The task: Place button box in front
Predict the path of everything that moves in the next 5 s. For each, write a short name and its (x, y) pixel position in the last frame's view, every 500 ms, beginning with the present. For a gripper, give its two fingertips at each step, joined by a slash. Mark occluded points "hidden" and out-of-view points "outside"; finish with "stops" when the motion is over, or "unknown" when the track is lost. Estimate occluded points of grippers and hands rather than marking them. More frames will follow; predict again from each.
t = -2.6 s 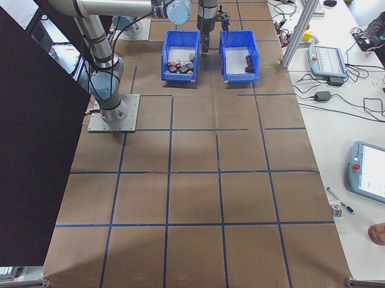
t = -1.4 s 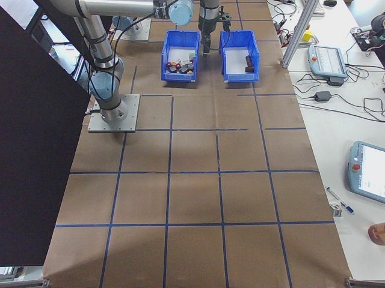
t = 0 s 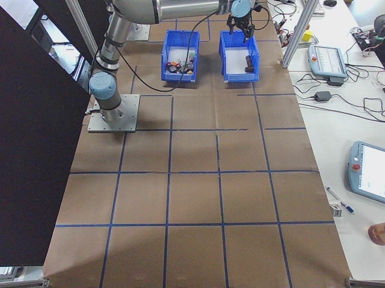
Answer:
blue bin with colored buttons: (180, 56) (180, 56) (180, 56) (180, 56) (180, 56) (181, 55) (188, 52) (213, 42) (226, 45) (236, 52) (239, 56)
blue bin with black cylinders: (239, 56) (239, 56) (239, 56) (240, 56) (243, 55) (249, 58) (259, 72) (257, 91) (245, 97) (232, 100) (223, 100)
left gripper: outside outside outside (154, 42)/(168, 42) (159, 45)/(169, 45) (163, 47)/(170, 47) (172, 43)/(175, 43) (192, 30)/(195, 29) (205, 34)/(208, 34) (218, 43)/(221, 43) (220, 46)/(226, 46)
right gripper: (230, 35)/(244, 42) (224, 40)/(239, 45) (219, 46)/(234, 48) (216, 49)/(230, 50) (224, 46)/(231, 47) (233, 47)/(236, 48) (241, 60)/(244, 61) (237, 80)/(240, 80) (225, 85)/(228, 85) (211, 88)/(214, 88) (203, 89)/(206, 89)

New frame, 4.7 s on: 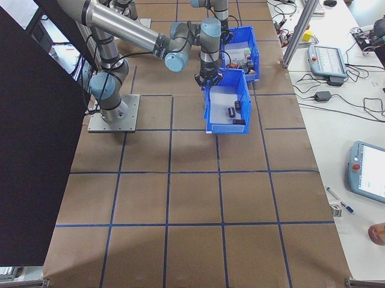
blue bin with black cylinders: (227, 101) (222, 100) (216, 99) (207, 98) (198, 94) (191, 84) (186, 76) (183, 70) (179, 64) stops
left gripper: (222, 46)/(225, 46) (219, 47)/(227, 47) (215, 48)/(229, 48) (207, 24)/(221, 25) (202, 6)/(215, 8) outside outside outside outside outside outside
right gripper: (206, 89)/(209, 89) (201, 89)/(204, 89) (196, 88)/(199, 88) (187, 87)/(190, 87) (179, 82)/(182, 82) (173, 72)/(176, 72) (168, 64)/(171, 65) (165, 59)/(168, 60) (161, 55)/(164, 55) (159, 53)/(165, 53) (157, 53)/(166, 52)

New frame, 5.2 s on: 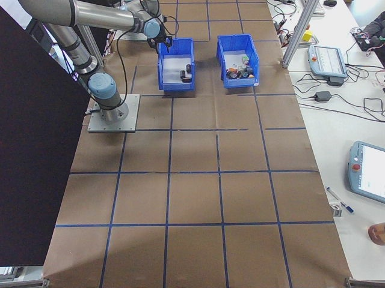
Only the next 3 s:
right gripper: (156, 53)/(167, 52) (165, 49)/(179, 50) (175, 45)/(191, 48) (188, 49)/(197, 48) (203, 56)/(202, 49) (205, 56)/(205, 48) (206, 55)/(207, 48)

